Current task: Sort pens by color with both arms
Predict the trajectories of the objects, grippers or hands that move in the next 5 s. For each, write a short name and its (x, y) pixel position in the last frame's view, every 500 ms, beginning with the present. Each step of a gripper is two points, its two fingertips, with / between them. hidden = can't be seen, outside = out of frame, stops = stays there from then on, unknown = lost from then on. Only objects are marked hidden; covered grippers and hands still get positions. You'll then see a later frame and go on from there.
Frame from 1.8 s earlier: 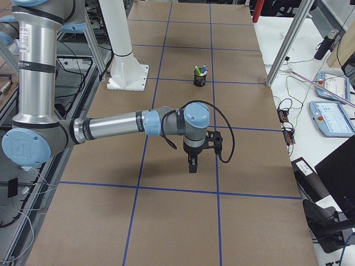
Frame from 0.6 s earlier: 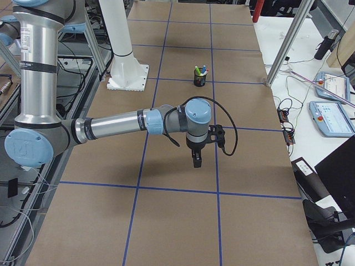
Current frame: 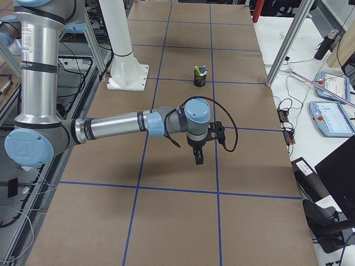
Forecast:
robot's right gripper: (195, 142)/(198, 160) (197, 125)/(199, 142) (206, 91)/(204, 105) (204, 68)/(201, 78) (210, 55)/(206, 63) (208, 55)/(204, 61) (207, 57)/(203, 61) (205, 61)/(203, 65) (204, 65)/(203, 67) stops

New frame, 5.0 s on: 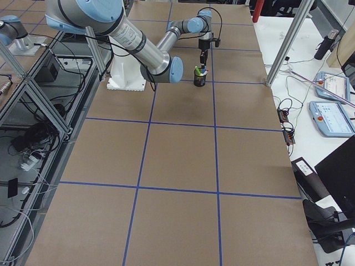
blue marker: (202, 74) (202, 74) (202, 74) (206, 66) (212, 61) (232, 66) (249, 75) (252, 93) (247, 92) (242, 92) (239, 93)
robot's right gripper: (204, 67)/(203, 69) (204, 67)/(203, 69) (204, 68)/(203, 69) (208, 62)/(207, 63) (212, 48)/(211, 49) (232, 40)/(231, 41) (249, 71)/(249, 73) (248, 88)/(248, 90) (238, 92)/(238, 94) (236, 90)/(236, 92) (235, 88)/(235, 90)

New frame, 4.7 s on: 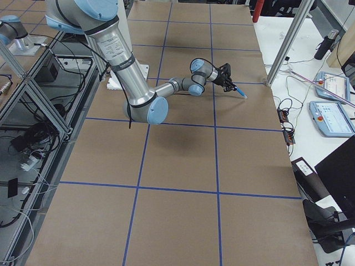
robot's left gripper: outside/(199, 0) outside/(199, 0) outside/(199, 0) outside/(201, 2) (202, 11)/(203, 14) (199, 28)/(202, 31) (203, 42)/(208, 47) (208, 52)/(212, 58) (209, 60)/(213, 67) (208, 63)/(210, 69) (207, 66)/(209, 72)
robot's right gripper: (236, 88)/(236, 90) (233, 88)/(234, 90) (232, 88)/(232, 90) (229, 81)/(229, 91) (228, 82)/(229, 94) (223, 93)/(222, 107) (217, 108)/(214, 124) (217, 113)/(215, 129) (218, 115)/(216, 131) stops

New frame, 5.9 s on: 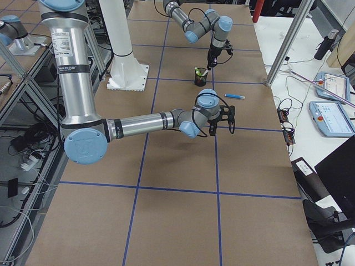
white marker with red cap: (203, 75) (215, 70) (227, 65) (235, 68) (238, 76) (239, 79) (237, 83) (232, 90) (230, 93) stops
robot's left gripper: (208, 69)/(208, 70) (215, 53)/(216, 54) (225, 44)/(225, 45) (233, 64)/(234, 64) (233, 71)/(234, 71) (234, 73)/(235, 74) (233, 75)/(235, 76) (227, 71)/(231, 75) (227, 59)/(229, 61) (224, 35)/(226, 38) (216, 23)/(217, 27)
robot's right gripper: (217, 117)/(215, 133) (217, 118)/(215, 133) (219, 116)/(217, 131) (219, 115)/(217, 130) (219, 115)/(217, 130) (219, 115)/(217, 130) (219, 115)/(217, 130) (219, 115)/(218, 130) (224, 103)/(221, 118) (223, 78)/(218, 91) (209, 58)/(204, 70)

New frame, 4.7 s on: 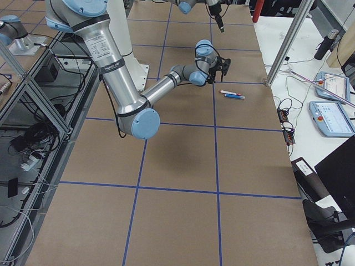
green marker: hidden hidden (200, 74) (200, 74) (200, 74) (201, 74) (201, 74) (205, 70) (212, 60) (222, 58) (234, 67)
robot's left gripper: (221, 29)/(223, 32) (214, 21)/(215, 26) (212, 18)/(213, 23) (212, 18)/(212, 23) (211, 18)/(212, 22) (211, 17)/(212, 22) stops
robot's right gripper: (219, 69)/(214, 82) (203, 53)/(198, 64) (196, 55)/(192, 64) (196, 61)/(195, 68) (197, 64)/(196, 70) (198, 66)/(197, 71) (198, 68)/(197, 70) (200, 65)/(200, 67) (207, 52)/(207, 54) (223, 51)/(223, 53) (240, 59)/(240, 60)

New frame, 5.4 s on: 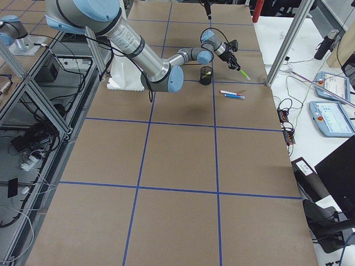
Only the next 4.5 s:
green marker: (244, 74) (242, 76) (237, 80) (235, 83) stops
robot's left gripper: (209, 16)/(210, 20) (209, 16)/(210, 20) (209, 17)/(211, 21) (211, 33)/(215, 37) (215, 49)/(222, 54) (215, 57)/(224, 64) (211, 60)/(218, 69) (205, 63)/(212, 72) (206, 66)/(214, 75) (208, 68)/(214, 75)
robot's right gripper: (240, 69)/(240, 70) (237, 72)/(237, 73) (235, 66)/(235, 74) (228, 60)/(228, 71) (225, 81)/(223, 93) (220, 98)/(218, 111) (219, 105)/(217, 118) stops

